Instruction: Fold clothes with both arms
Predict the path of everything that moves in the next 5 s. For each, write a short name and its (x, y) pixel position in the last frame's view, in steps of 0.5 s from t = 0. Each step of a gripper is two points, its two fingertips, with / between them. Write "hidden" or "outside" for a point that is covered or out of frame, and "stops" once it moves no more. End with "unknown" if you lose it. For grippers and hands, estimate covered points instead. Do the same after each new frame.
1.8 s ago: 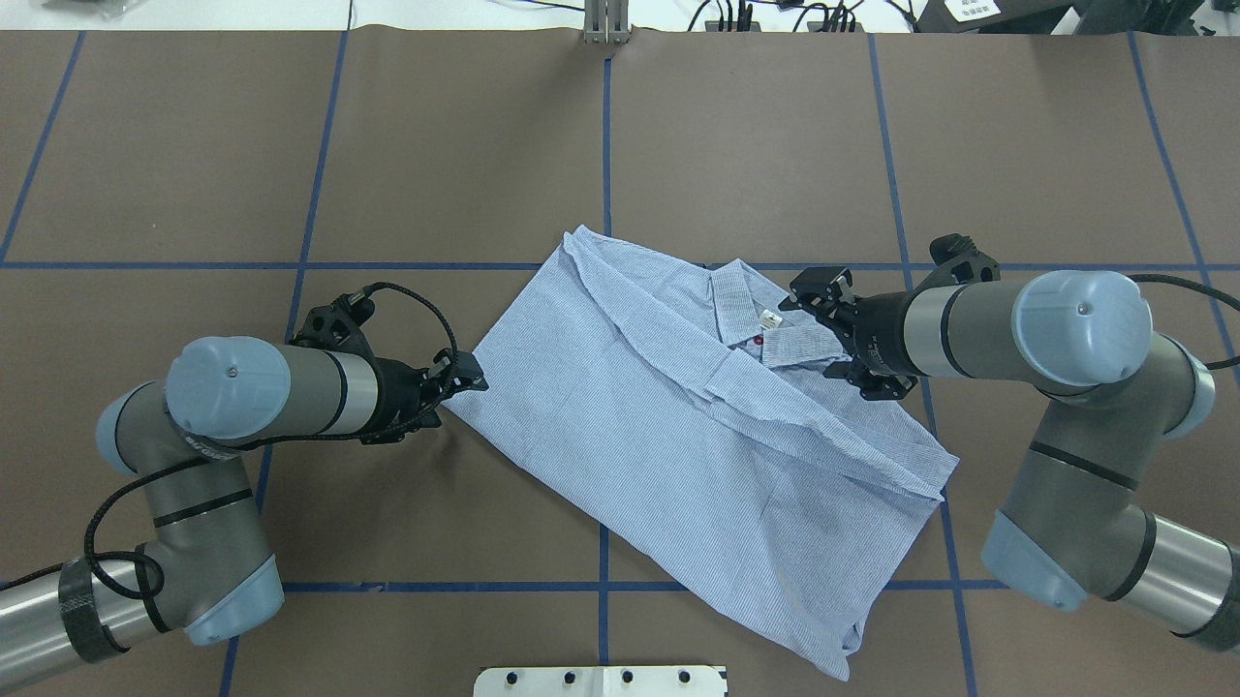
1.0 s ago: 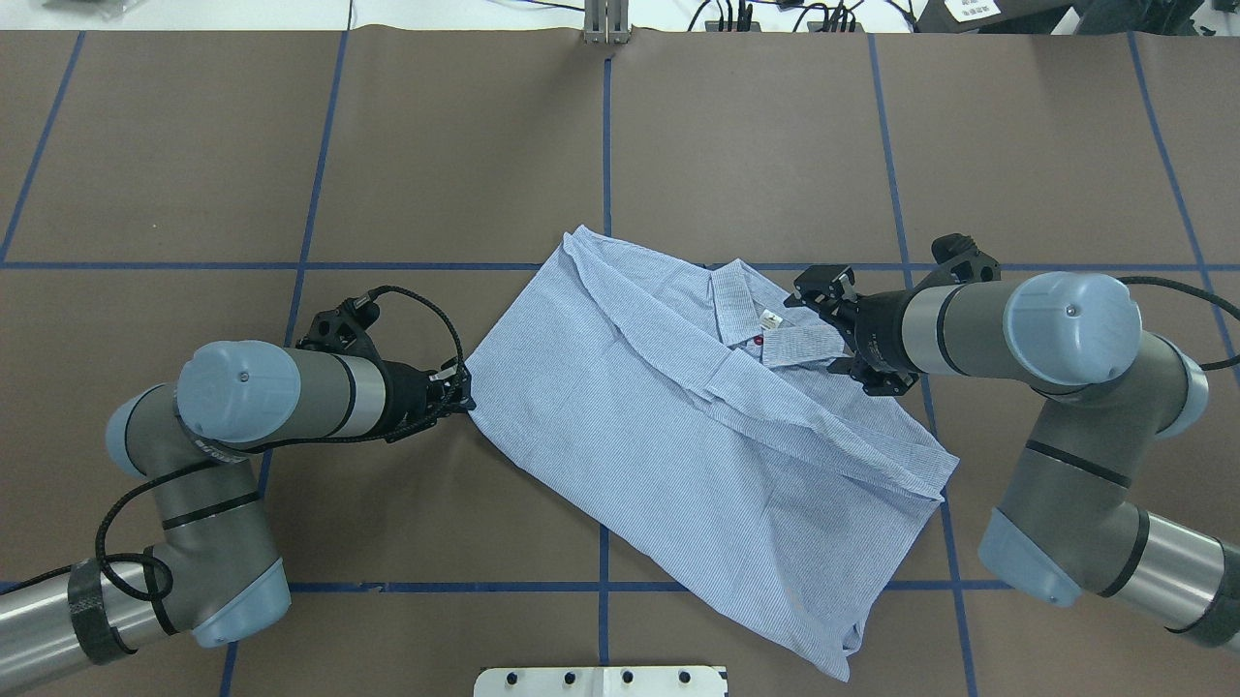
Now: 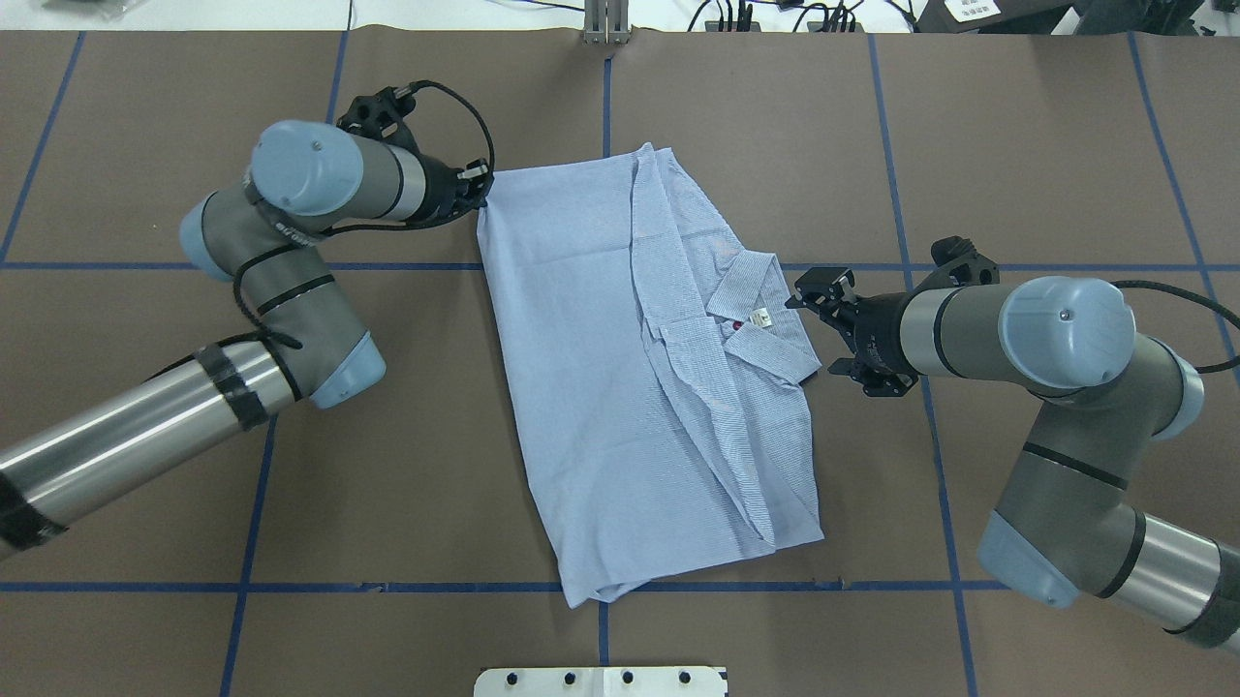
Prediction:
light blue striped shirt: (641, 372) (619, 340) (616, 337) (616, 337) (616, 337) (618, 337) (620, 337) (620, 337) (620, 337) (622, 333) (628, 325)
robot's left gripper: (480, 203)/(481, 202) (481, 143)/(483, 141) (409, 156)/(449, 138) (363, 176)/(405, 157) (359, 178)/(401, 158) stops
robot's right gripper: (792, 303)/(831, 363) (788, 305)/(827, 365) (715, 347)/(760, 402) (646, 437)/(718, 458) (669, 479)/(743, 470) (729, 473)/(801, 455) (809, 471)/(884, 452) (773, 436)/(850, 424) (720, 402)/(792, 391) (704, 389)/(773, 379) (766, 346)/(835, 332)

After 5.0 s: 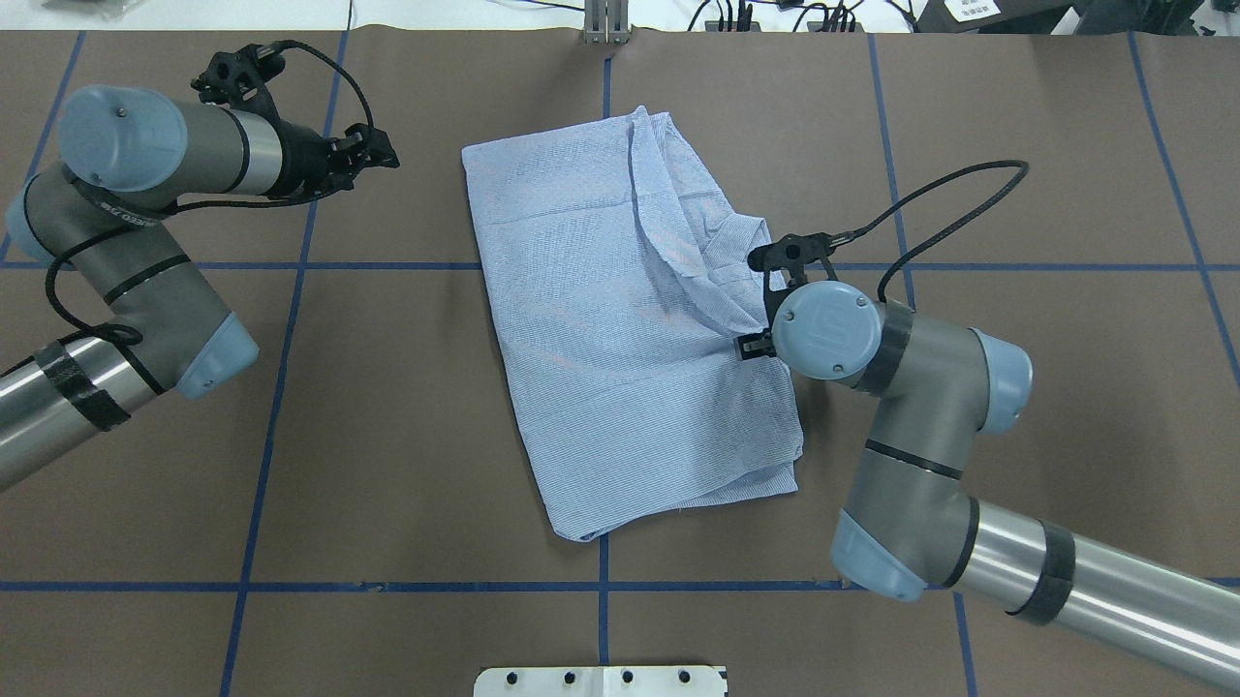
robot's left gripper: (353, 181)/(395, 161) (352, 181)/(394, 160) (349, 179)/(392, 159) (307, 193)/(350, 171) (310, 186)/(352, 161) (311, 182)/(353, 156) (308, 184)/(349, 157) (284, 206)/(326, 181) (266, 216)/(311, 192) (254, 231)/(299, 204) (253, 234)/(298, 207)
robot's right gripper: (764, 346)/(833, 332) (865, 371)/(939, 357) (789, 339)/(862, 326) (711, 271)/(781, 259) (714, 249)/(782, 233) (776, 223)/(842, 207) (751, 200)/(818, 190) (710, 205)/(778, 195) (656, 247)/(723, 233) (643, 289)/(708, 270) (668, 277)/(730, 253)

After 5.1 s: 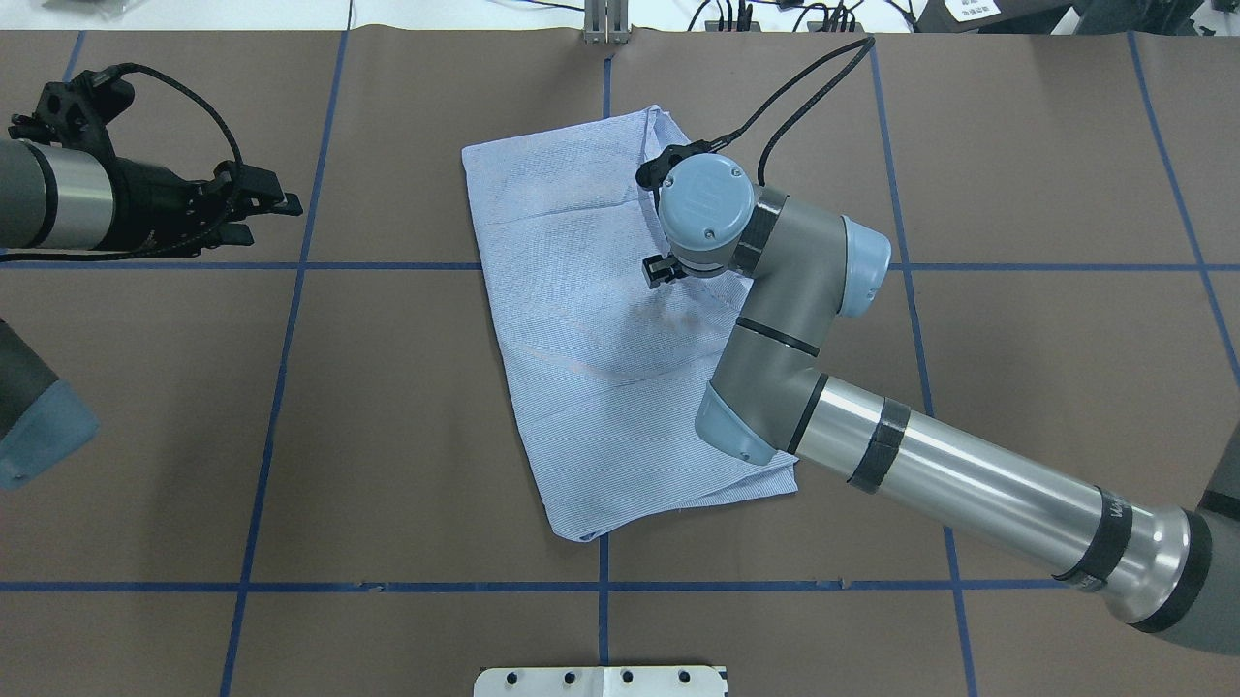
robot's right gripper: (676, 276)/(738, 250) (737, 237)/(798, 207) (797, 224)/(861, 193) (761, 261)/(834, 259) (725, 346)/(788, 385) (738, 397)/(782, 448) (748, 436)/(791, 488) (758, 447)/(797, 495) (758, 455)/(795, 499) (767, 469)/(779, 483) (770, 475)/(770, 476)

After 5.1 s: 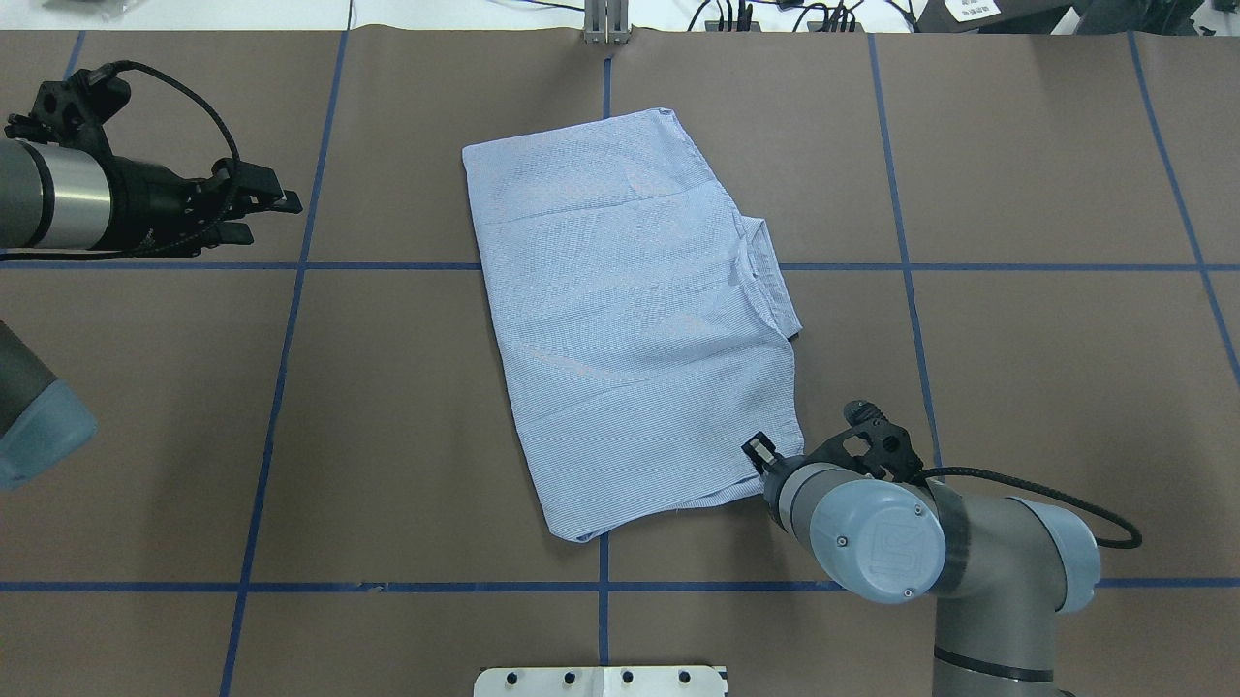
light blue striped shirt: (628, 325) (640, 346) (653, 378) (655, 383) (655, 383) (655, 383) (655, 383) (655, 383) (655, 383) (655, 383) (649, 334)
robot's left gripper: (253, 233)/(297, 204) (251, 245)/(294, 210) (337, 352)/(373, 305) (436, 513)/(469, 465) (496, 578)/(530, 533) (517, 618)/(550, 576) (520, 610)/(550, 572) (527, 604)/(552, 573) (542, 583)/(545, 579) (557, 572)/(557, 571) (536, 438)/(537, 438)
robot's right gripper: (770, 475)/(771, 475) (778, 497)/(778, 498) (766, 557)/(766, 557) (764, 564)/(764, 565) (763, 565)/(763, 565) (762, 565)/(763, 565) (763, 565)/(763, 565) (763, 565)/(763, 565) (763, 565)/(763, 565) (761, 555)/(761, 555) (762, 433)/(762, 434)

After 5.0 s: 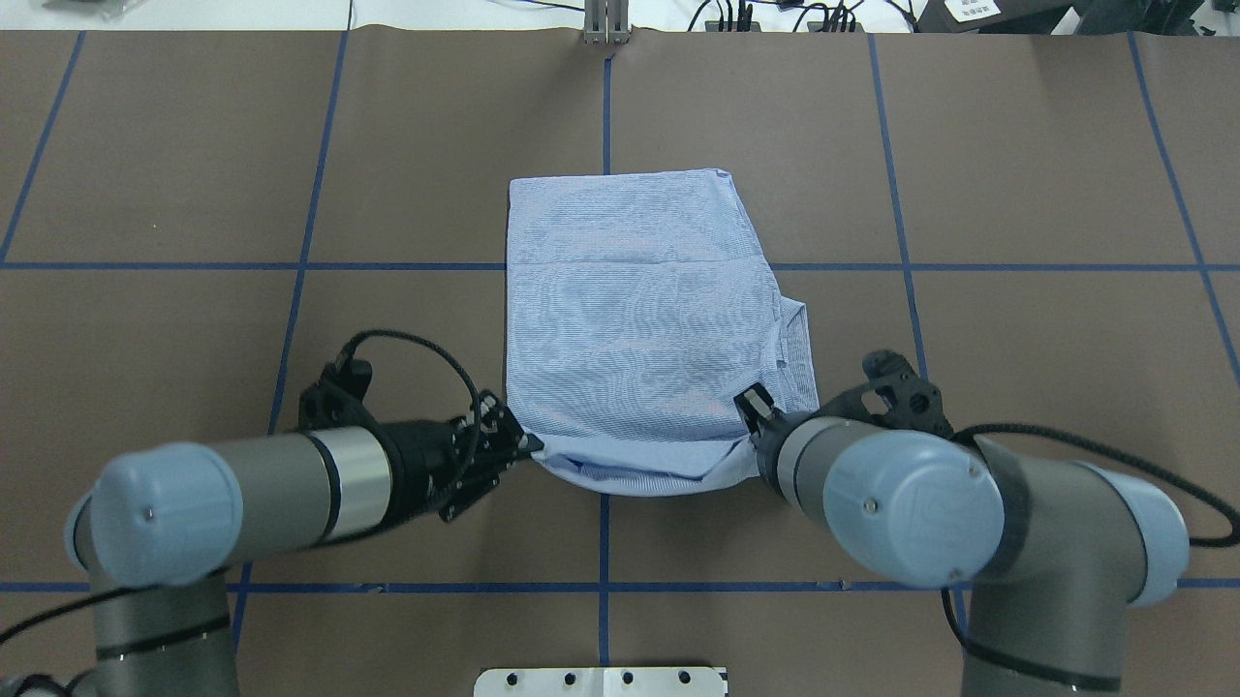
light blue striped shirt: (649, 335) (644, 291) (631, 251) (635, 228) stops
robot's left gripper: (537, 442)/(537, 441) (507, 255)/(507, 254) (514, 144)/(515, 144) (519, 130)/(520, 130) (512, 125)/(522, 108) (481, 136)/(521, 82) (373, 156)/(429, 126) (153, 146)/(221, 155) outside outside outside
robot's right gripper: (762, 436)/(762, 437) (777, 269)/(777, 269) (738, 155)/(738, 156) (729, 144)/(729, 144) (725, 122)/(740, 140) (743, 81)/(785, 127) (876, 99)/(934, 131) (1103, 98)/(1171, 111) outside outside outside

